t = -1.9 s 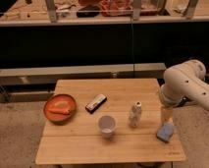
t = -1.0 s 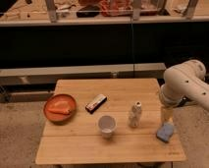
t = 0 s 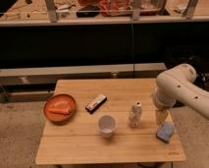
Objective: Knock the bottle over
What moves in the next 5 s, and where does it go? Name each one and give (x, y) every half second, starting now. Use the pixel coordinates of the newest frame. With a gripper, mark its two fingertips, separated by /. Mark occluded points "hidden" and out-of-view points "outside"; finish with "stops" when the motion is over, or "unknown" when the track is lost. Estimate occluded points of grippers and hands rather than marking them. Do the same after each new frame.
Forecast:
clear plastic bottle: (135, 115) (135, 115) (135, 115) (135, 115) (135, 115) (135, 115) (135, 115) (134, 116) (132, 116) (131, 117) (130, 117)
robot's right gripper: (157, 124)/(150, 101) (156, 126)/(147, 102) (153, 127)/(145, 104) (151, 127)/(142, 104) (149, 127)/(140, 104) (147, 126)/(138, 103) (146, 124)/(137, 103) (143, 120)/(137, 106) (139, 114)/(137, 111) (135, 113)/(135, 112) (135, 113)/(134, 112)

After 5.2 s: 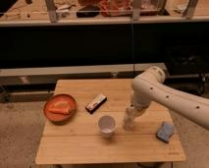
clear plastic bottle: (129, 117) (128, 118) (128, 118) (124, 119) (120, 120) (120, 119) (119, 119) (118, 119) (118, 119) (117, 118) (117, 117)
robot's right gripper: (134, 113)/(133, 112) (133, 113)/(132, 112) (133, 113)/(132, 112) (131, 114)/(130, 113) (128, 116)/(127, 115) (127, 117)/(126, 115) (126, 117)/(125, 115) (125, 117)/(125, 116) (124, 117)/(124, 116) (124, 117)/(123, 115) (123, 116)/(122, 115)

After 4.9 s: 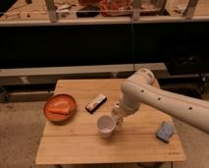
robot's right gripper: (123, 116)/(122, 115) (122, 116)/(121, 115) (121, 115)/(120, 114) (121, 116)/(120, 114) (121, 116)/(120, 114) (120, 116)/(119, 114) (120, 115)/(119, 114) (120, 116)/(119, 115) stops

